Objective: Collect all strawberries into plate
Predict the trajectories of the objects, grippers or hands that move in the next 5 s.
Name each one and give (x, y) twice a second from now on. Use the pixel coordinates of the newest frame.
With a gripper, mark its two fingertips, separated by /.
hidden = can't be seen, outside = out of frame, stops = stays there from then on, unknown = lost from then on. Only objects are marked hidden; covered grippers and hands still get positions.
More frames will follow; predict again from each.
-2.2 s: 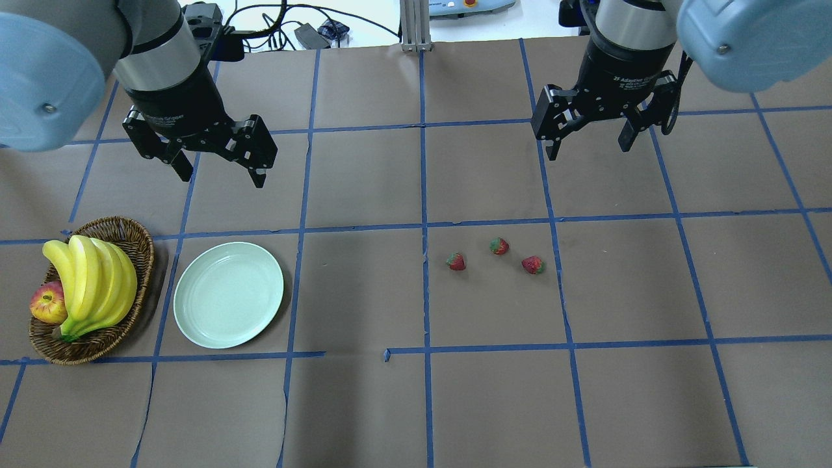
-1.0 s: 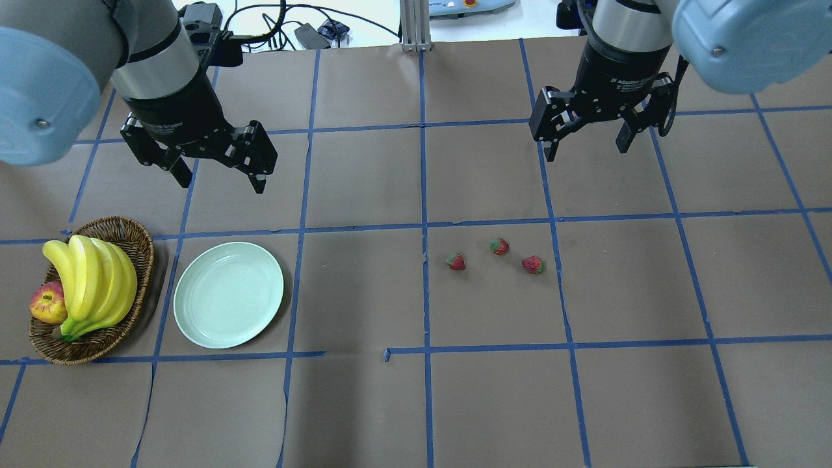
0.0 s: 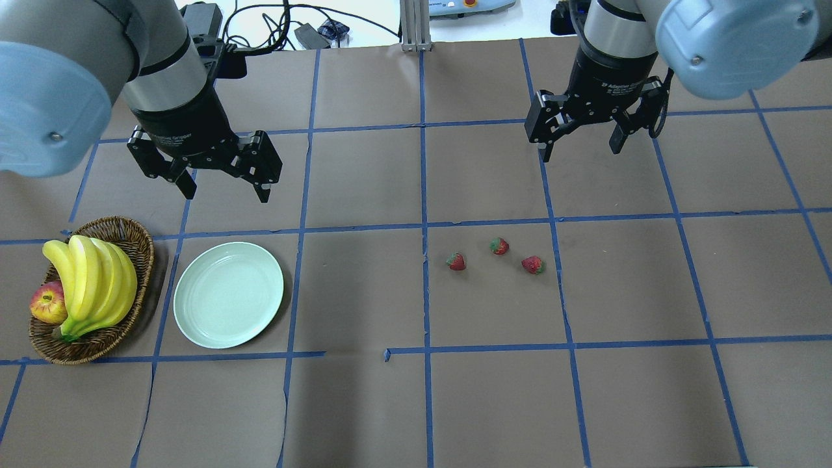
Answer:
robot's left gripper: (196, 194)/(264, 197) (198, 198)/(266, 200) (200, 203)/(267, 205) (202, 205)/(268, 207) (202, 206)/(269, 208) (203, 206)/(269, 208) (203, 207)/(270, 209) stops
robot's right gripper: (546, 157)/(610, 150) (537, 158)/(598, 150) (515, 181)/(567, 174) (497, 205)/(544, 195) (490, 226)/(532, 211) (485, 242)/(524, 227) (479, 249)/(518, 234) (481, 255)/(519, 241) (484, 261)/(518, 247) (488, 258)/(513, 248) (493, 252)/(509, 245)

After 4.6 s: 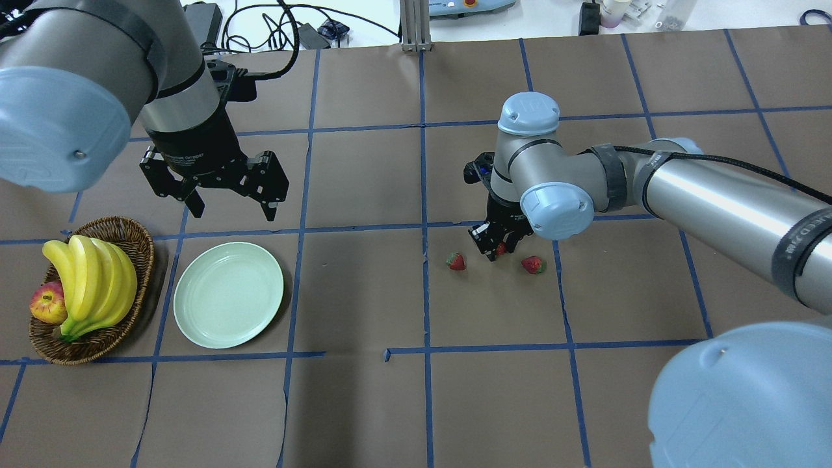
red strawberry: (501, 246) (501, 233) (500, 220) (471, 207) (433, 229) (396, 251) (391, 255) (395, 258) stops
robot's left gripper: (204, 213)/(270, 215) (204, 214)/(270, 216) (204, 213)/(270, 216) (194, 206)/(260, 208) (167, 199)/(235, 199) (162, 198)/(231, 198) (163, 200)/(232, 200) (164, 202)/(232, 202) (167, 205)/(235, 205) (168, 206)/(236, 206) (172, 211)/(239, 211)
robot's right gripper: (490, 258)/(511, 249) (493, 251)/(510, 244) (496, 228)/(513, 221) (466, 217)/(483, 210) (422, 245)/(440, 238) (392, 261)/(409, 254) (384, 264)/(402, 257) (375, 256)/(418, 239) (418, 244)/(462, 224) (442, 274)/(480, 248) (443, 280)/(480, 254)

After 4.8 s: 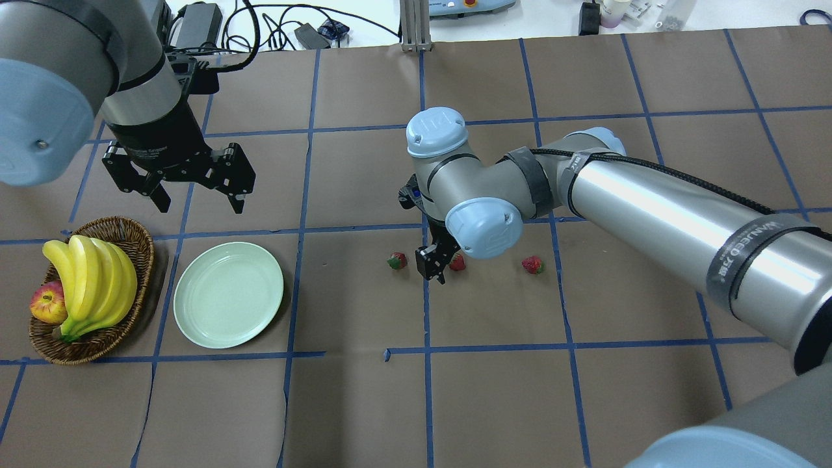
red strawberry: (456, 261) (456, 261) (456, 261) (456, 253) (442, 227) (405, 241) (376, 251) (366, 257) (356, 254) (344, 242) (342, 241)
robot's right gripper: (443, 280)/(480, 253) (442, 277)/(476, 252) (447, 273)/(470, 256) (451, 261)/(464, 252) (439, 231)/(454, 224) (400, 244)/(416, 238) (371, 254)/(386, 248) (361, 262)/(377, 257) (352, 268)/(382, 258) (363, 254)/(410, 238) (441, 224)/(489, 205)

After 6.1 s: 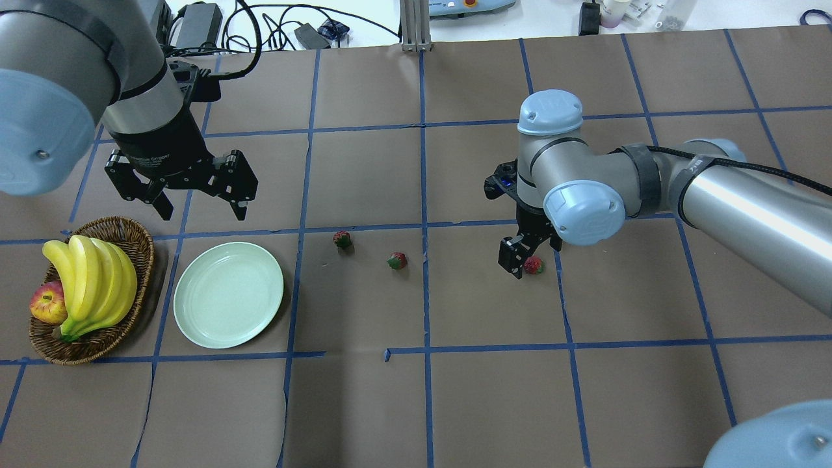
red strawberry: (533, 265) (533, 265) (537, 262) (536, 240) (505, 210) (448, 204) (402, 220) (361, 236) (366, 247) (361, 256) (359, 257)
robot's right gripper: (520, 273)/(556, 248) (511, 274)/(545, 250) (534, 266)/(546, 257) (534, 254)/(547, 245) (506, 212)/(520, 204) (430, 204)/(445, 198) (365, 220)/(381, 215) (354, 238)/(369, 233) (360, 250)/(375, 244) (353, 257)/(386, 245) (362, 242)/(407, 222)

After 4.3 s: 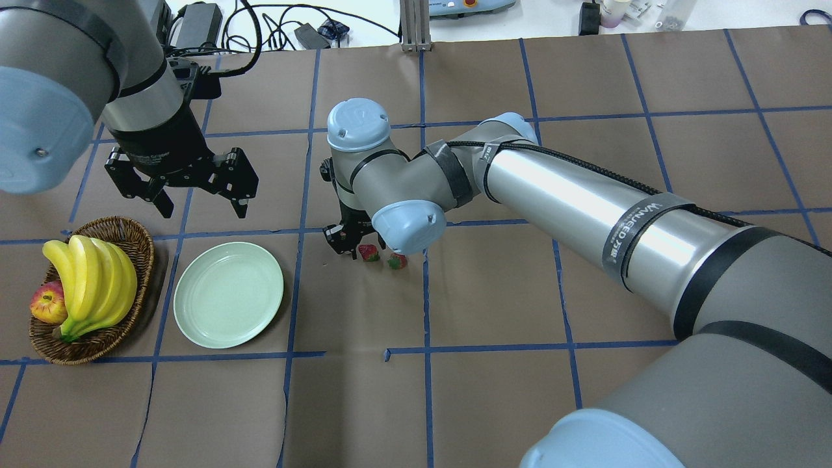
robot's left gripper: (174, 214)/(241, 213) (174, 214)/(241, 213) (172, 213)/(240, 213) (168, 203)/(237, 202) (179, 189)/(247, 186) (206, 183)/(268, 179) (242, 195)/(298, 189) (286, 211)/(334, 201) (302, 229)/(347, 219) (311, 237)/(354, 226) (319, 241)/(356, 232)
robot's right gripper: (359, 254)/(378, 248) (350, 252)/(395, 235) (398, 215)/(446, 197) (490, 176)/(546, 166) (559, 157)/(622, 149) (557, 167)/(625, 162) (550, 171)/(619, 167) (549, 178)/(618, 175) (550, 184)/(619, 181) (551, 190)/(619, 186) (552, 193)/(620, 189)

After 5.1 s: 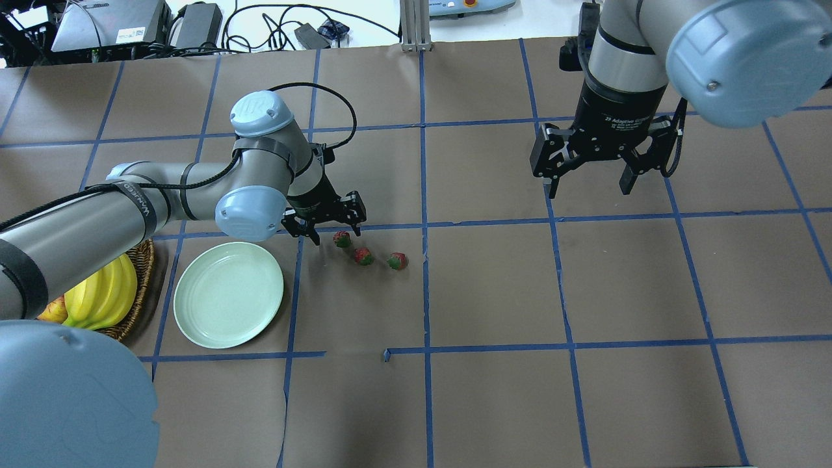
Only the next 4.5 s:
red strawberry: (342, 241) (338, 235) (335, 230) (295, 231) (244, 235) (214, 267) (192, 304) stops
robot's left gripper: (319, 241)/(356, 232) (327, 242)/(352, 236) (331, 236)/(346, 233) (303, 215)/(320, 213) (244, 231)/(260, 233) (202, 268)/(218, 273) (196, 281)/(232, 291) (240, 252)/(286, 259) (295, 242)/(340, 230) (315, 257)/(357, 236)

